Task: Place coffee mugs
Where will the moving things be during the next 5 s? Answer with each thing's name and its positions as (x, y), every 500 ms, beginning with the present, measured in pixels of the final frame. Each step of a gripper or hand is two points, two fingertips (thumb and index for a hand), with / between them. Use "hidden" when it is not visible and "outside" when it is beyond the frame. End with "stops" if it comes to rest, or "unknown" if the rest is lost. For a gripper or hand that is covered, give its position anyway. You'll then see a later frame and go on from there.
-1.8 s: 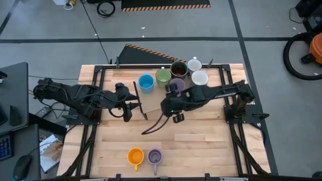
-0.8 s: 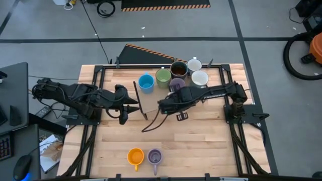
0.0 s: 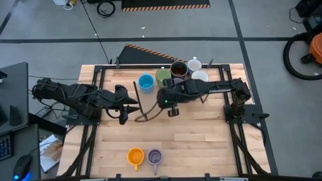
purple mug with white handle: (177, 86) hidden hidden hidden hidden hidden (180, 86) (180, 86) (181, 87) (183, 87) (184, 87)
robot's right gripper: (164, 101)/(163, 96) (168, 97)/(167, 93) (174, 99)/(173, 95) (180, 101)/(179, 96) (179, 100)/(179, 96) (179, 101)/(178, 96) (181, 104)/(181, 99) (173, 101)/(173, 97) (165, 98)/(164, 94) (171, 94)/(171, 90) (173, 93)/(173, 89)

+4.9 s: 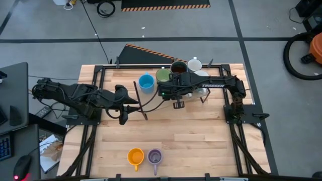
purple ribbed mug: (155, 158) (155, 158) (155, 158) (155, 158) (155, 158) (156, 157) (158, 151) (160, 137) (161, 120) (161, 103) (162, 98)
robot's left gripper: (139, 103)/(140, 108) (138, 110)/(138, 115) (135, 115)/(135, 120) (142, 112)/(141, 117) (143, 111)/(141, 115) (142, 112)/(141, 116) (141, 112)/(141, 116) (140, 114)/(140, 118) (136, 115)/(136, 119) (138, 105)/(139, 109) (138, 103)/(140, 107)
robot's right gripper: (174, 93)/(173, 89) (166, 103)/(166, 98) (162, 132)/(161, 127) (157, 161)/(156, 156) (158, 173)/(155, 162) (156, 166)/(154, 159) (161, 162)/(160, 160) (166, 154)/(165, 153) (165, 125)/(164, 124) (162, 107)/(162, 106) (164, 103)/(164, 101)

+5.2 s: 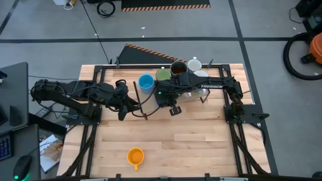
purple ribbed mug: (162, 97) (163, 96) (164, 95) (165, 93) (165, 92) (165, 92) (166, 92) (167, 92) stops
robot's left gripper: (139, 104)/(140, 108) (139, 105)/(140, 109) (138, 108)/(139, 111) (137, 108)/(138, 112) (138, 106)/(139, 110) (138, 106)/(139, 110) (138, 106)/(139, 110) (138, 106)/(139, 110) (138, 106)/(139, 110) (137, 110)/(138, 114) (130, 143)/(130, 148)
robot's right gripper: (165, 103)/(164, 101) (167, 104)/(166, 101) (168, 102)/(166, 95) (171, 96)/(170, 88) (158, 105)/(157, 97) (158, 111)/(157, 105) (166, 111)/(165, 105) (154, 104)/(154, 98) (158, 100)/(157, 94) (157, 100)/(157, 95) (166, 94)/(167, 88)

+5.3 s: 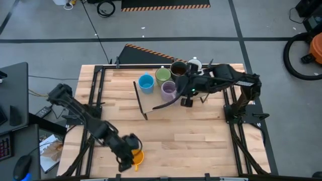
yellow mug: (135, 157) (135, 157) hidden hidden hidden hidden hidden (151, 96) stops
robot's left gripper: (133, 159)/(134, 164) (140, 161)/(143, 165) (136, 159)/(140, 165) (137, 159)/(139, 164) (141, 156)/(141, 156) (155, 141)/(155, 141) (154, 111)/(154, 111) (154, 104)/(155, 105) (155, 102)/(156, 103) (153, 99)/(156, 103) (153, 90)/(155, 94)
robot's right gripper: (176, 88)/(177, 82) (186, 88)/(186, 82) (190, 92)/(189, 85) (190, 92)/(190, 85) (190, 92)/(190, 85) (190, 92)/(189, 85) (189, 92)/(190, 85) (189, 92)/(189, 85) (189, 92)/(189, 85) (190, 91)/(190, 85) (204, 81)/(205, 75)

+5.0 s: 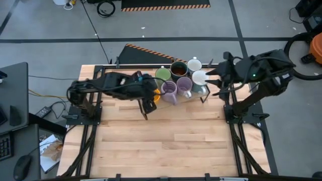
human hand: outside outside outside outside outside outside outside (8, 162)/(22, 155) (10, 169)/(22, 157) stops
robot's left gripper: (153, 90)/(155, 94) (149, 89)/(152, 93) (144, 89)/(145, 92) (134, 89)/(135, 91) (124, 94)/(122, 96) (127, 102)/(126, 104) (128, 104)/(129, 106) stops
robot's right gripper: (204, 81)/(205, 75) (204, 90)/(205, 85) (205, 101)/(205, 96) (210, 101)/(208, 98) (212, 91)/(211, 89) (212, 86)/(213, 83) stops

